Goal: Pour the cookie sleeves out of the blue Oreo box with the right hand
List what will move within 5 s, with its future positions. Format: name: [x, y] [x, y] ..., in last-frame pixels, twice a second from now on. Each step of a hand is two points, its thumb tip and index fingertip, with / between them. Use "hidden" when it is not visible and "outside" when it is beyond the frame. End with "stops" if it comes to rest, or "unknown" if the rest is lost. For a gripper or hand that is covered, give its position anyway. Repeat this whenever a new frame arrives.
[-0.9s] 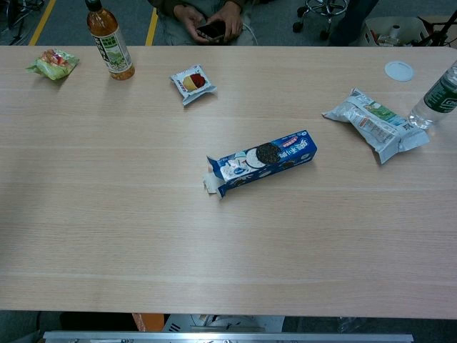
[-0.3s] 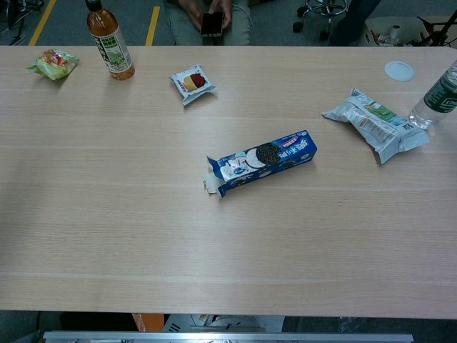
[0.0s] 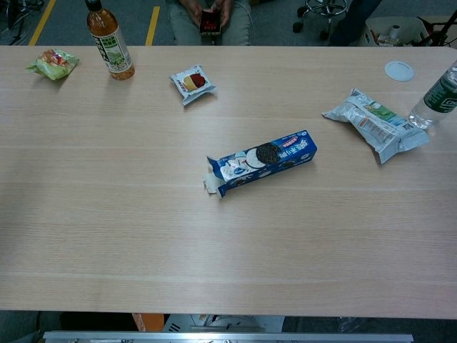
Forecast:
blue Oreo box: [263, 161] [263, 161] [263, 161] [263, 161] [265, 163] [275, 147] [283, 118] [296, 98] [317, 95] [299, 109] [290, 140]
blue cookie sleeve: hidden hidden hidden hidden hidden hidden hidden [239, 141] [255, 159] [264, 172] [264, 173]
five-fingered robot hand: outside [368, 119]/[326, 38] [309, 148]/[261, 89] [305, 161]/[258, 113] [301, 168]/[267, 135] [308, 151]/[284, 124] [317, 120]/[294, 91] [331, 101]/[307, 70] [353, 102]/[331, 69] [333, 119]/[314, 85] [329, 134]/[299, 83]
human hand on the left: [199, 16]/[201, 27] [201, 14]/[201, 26] [203, 14]/[203, 26] [204, 13]/[204, 25] [206, 13]/[205, 25] [207, 14]/[206, 25] [210, 15]/[206, 25] stops
human hand on the right: [212, 9]/[221, 26] [212, 9]/[221, 26] [216, 6]/[224, 25] stops

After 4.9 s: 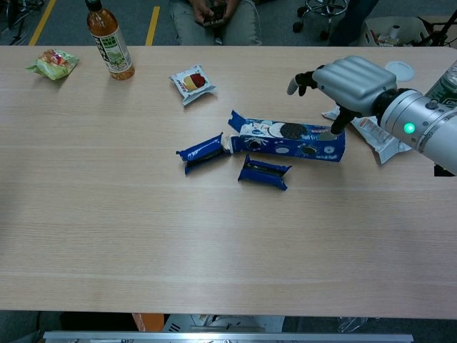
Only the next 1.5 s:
five-fingered robot hand: [319, 137]/[288, 93] [366, 120]/[339, 42] outside outside

